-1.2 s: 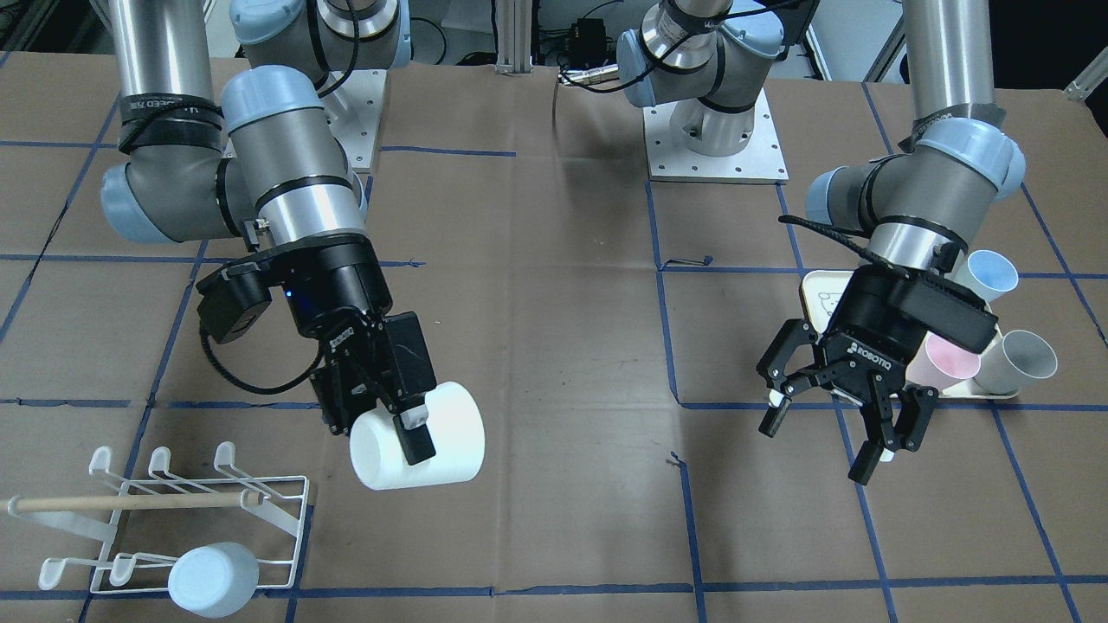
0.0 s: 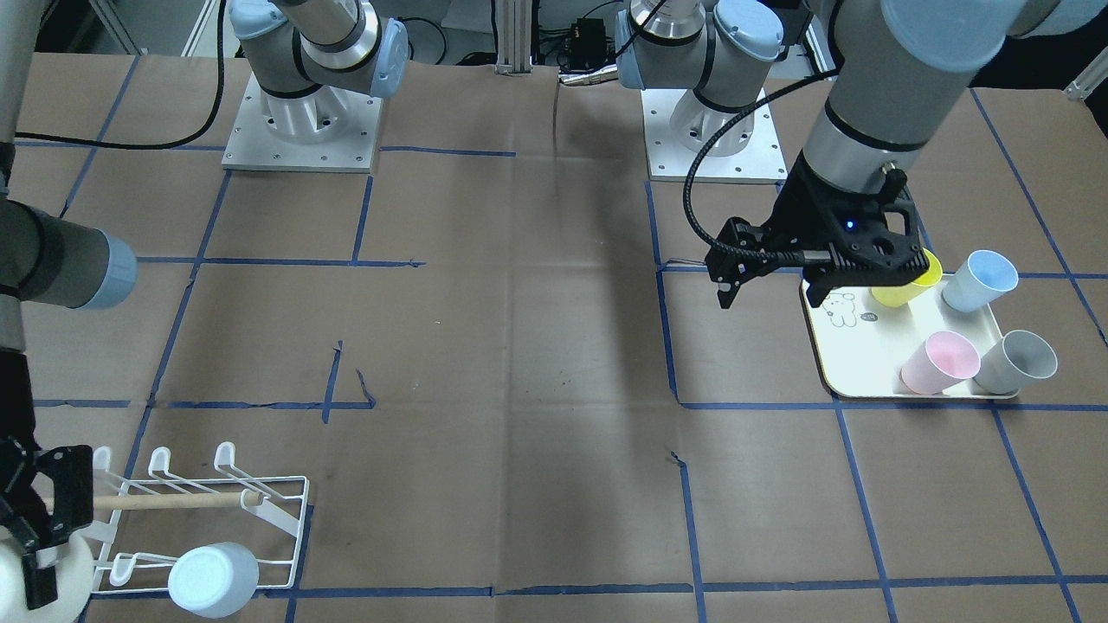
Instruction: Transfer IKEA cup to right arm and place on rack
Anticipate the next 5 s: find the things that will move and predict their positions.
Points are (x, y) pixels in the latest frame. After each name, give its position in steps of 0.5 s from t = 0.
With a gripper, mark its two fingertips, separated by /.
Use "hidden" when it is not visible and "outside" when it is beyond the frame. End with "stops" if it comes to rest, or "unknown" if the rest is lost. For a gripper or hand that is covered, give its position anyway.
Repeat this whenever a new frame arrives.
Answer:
white cup: (40, 583) (34, 586) (28, 589) (24, 590) (39, 578) (78, 568) (83, 579) stops
robot's left gripper: (806, 305)/(726, 307) (810, 271)/(727, 272) (830, 277)/(747, 278) (817, 271)/(733, 272) (812, 270)/(728, 270) stops
robot's right gripper: (46, 606)/outside outside outside (27, 618)/outside (57, 598)/outside (80, 582)/outside (67, 578)/outside (58, 543)/outside (189, 434)/(83, 444) (314, 328)/(219, 332) (381, 232)/(291, 229)

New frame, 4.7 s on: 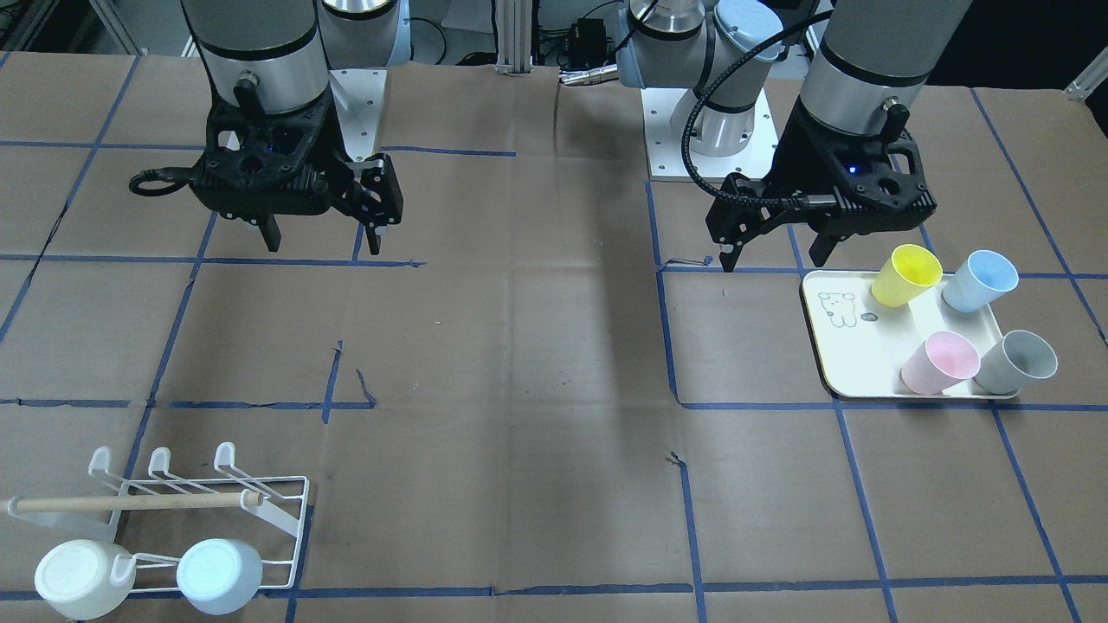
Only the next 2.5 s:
robot's right gripper: (371, 251)/(281, 249) (367, 233)/(277, 228) (337, 214)/(246, 208) (322, 208)/(234, 203) (335, 206)/(249, 204) (337, 206)/(251, 205)

